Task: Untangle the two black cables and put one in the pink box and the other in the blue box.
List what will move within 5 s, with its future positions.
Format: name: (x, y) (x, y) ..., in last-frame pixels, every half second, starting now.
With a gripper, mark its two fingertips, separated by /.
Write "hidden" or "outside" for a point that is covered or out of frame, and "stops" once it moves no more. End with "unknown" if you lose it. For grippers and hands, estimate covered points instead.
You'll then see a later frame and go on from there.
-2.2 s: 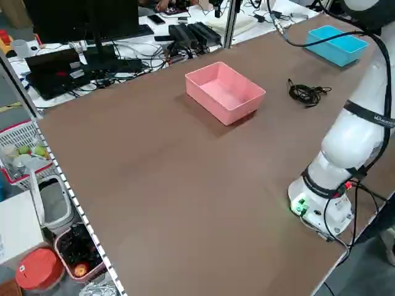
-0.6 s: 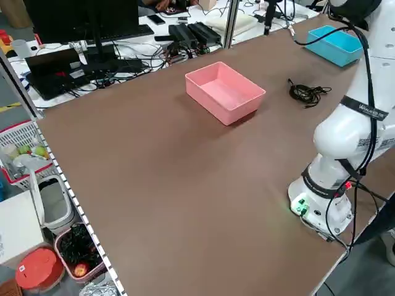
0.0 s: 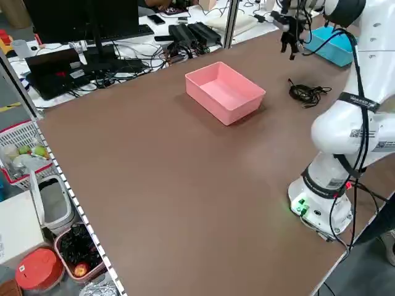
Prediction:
coiled black cable: (308, 94) (308, 94) (308, 94) (307, 93) (307, 93) (307, 90) (306, 80) (305, 70) (311, 61) (315, 54) (315, 52)
black robot gripper: (283, 52)/(292, 60) (286, 64)/(298, 71) (289, 75)/(303, 81) (291, 78)/(301, 82) (292, 82)/(299, 84) (294, 82)/(297, 83) (294, 71)/(297, 72) (294, 60)/(297, 61) (298, 51)/(301, 52) (302, 43)/(305, 44) (301, 41)/(304, 42)

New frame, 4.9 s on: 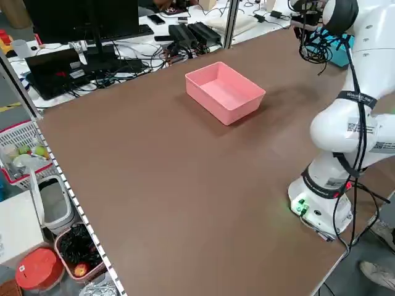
coiled black cable: (315, 52) (315, 52) (314, 52) (306, 54) (285, 59) (263, 64) (244, 75) (231, 87) (227, 93) (223, 98) (223, 98)
black robot gripper: (301, 41)/(304, 42) (300, 41)/(303, 42) (300, 41)/(303, 42) (292, 42)/(295, 44) (272, 47)/(276, 48) (253, 51)/(256, 52) (235, 62)/(238, 62) (225, 64)/(229, 65) (226, 47)/(233, 51) (227, 33)/(236, 39) outside

